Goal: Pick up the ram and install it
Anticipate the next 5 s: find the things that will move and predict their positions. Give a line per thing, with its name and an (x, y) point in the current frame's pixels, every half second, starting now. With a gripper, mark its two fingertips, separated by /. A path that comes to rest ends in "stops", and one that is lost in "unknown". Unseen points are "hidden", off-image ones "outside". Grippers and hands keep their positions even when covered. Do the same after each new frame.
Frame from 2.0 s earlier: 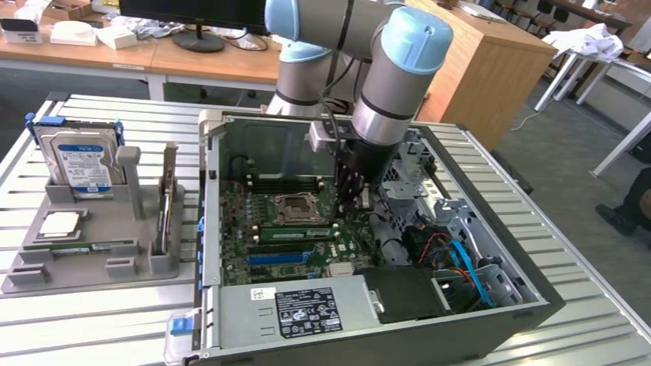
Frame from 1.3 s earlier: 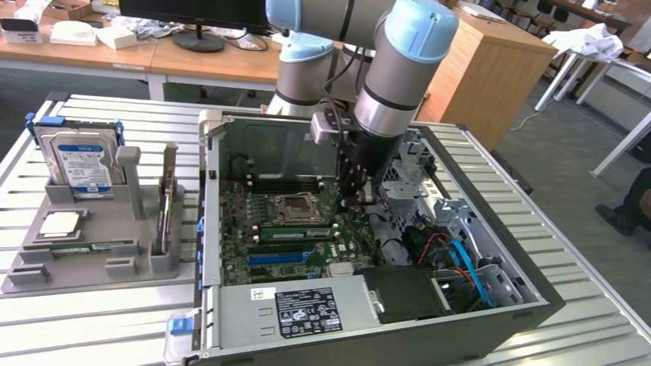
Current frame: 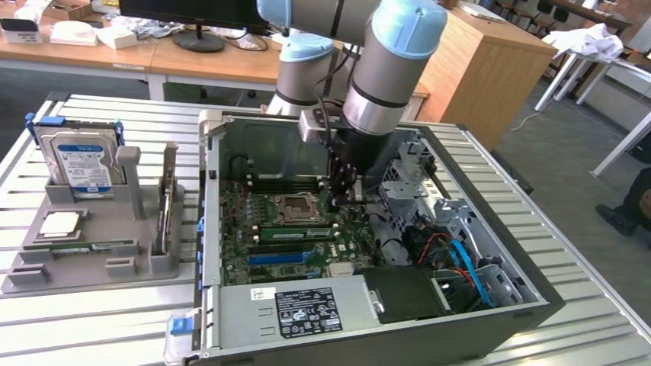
gripper: (331, 212)/(331, 212) (321, 212)/(321, 212) (312, 212)/(312, 213) (304, 213)/(304, 213) (297, 213)/(298, 213) (293, 213)/(293, 213) (291, 213)/(291, 213) stops

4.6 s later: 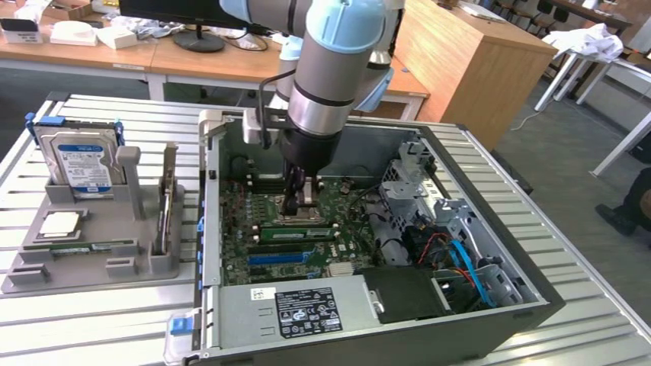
gripper: (287, 215)/(287, 215) (287, 217)/(287, 217) (286, 220)/(286, 220) (286, 222)/(286, 222) (286, 222)/(286, 222) (286, 223)/(286, 223) (286, 224)/(286, 224) stops

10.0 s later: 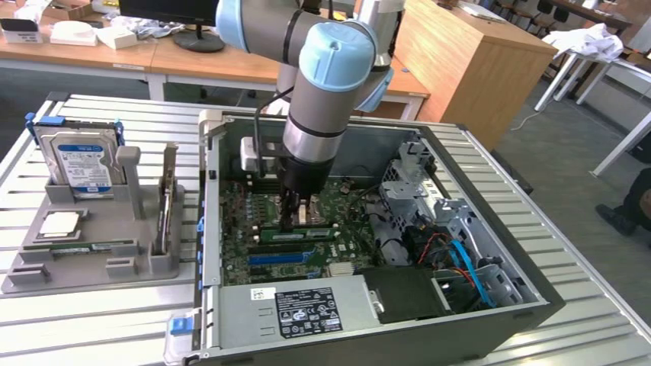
gripper: (284, 233)/(284, 233) (284, 233)/(284, 233) (284, 233)/(284, 233) (284, 233)/(284, 233) (284, 233)/(284, 233) (284, 231)/(284, 231) (285, 225)/(285, 226) (287, 218)/(287, 218) (289, 211)/(289, 211) (290, 204)/(290, 204) (292, 197)/(292, 197)

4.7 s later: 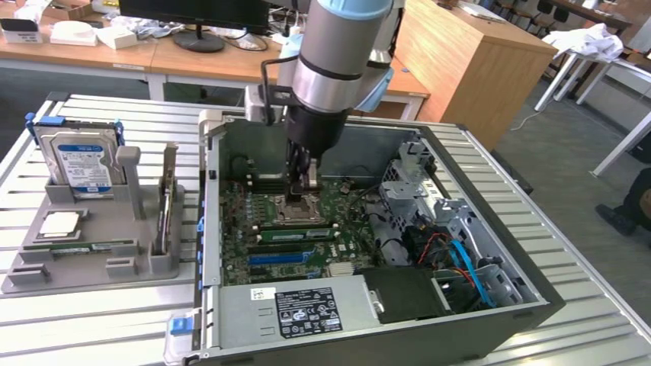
gripper: (291, 201)/(291, 201) (292, 194)/(292, 194) (294, 188)/(294, 188) (295, 182)/(295, 182) (296, 176)/(296, 176) (297, 172)/(297, 172) (297, 171)/(297, 171) (298, 171)/(298, 171) (304, 171)/(305, 171) (314, 171)/(314, 171) (322, 171)/(322, 171)

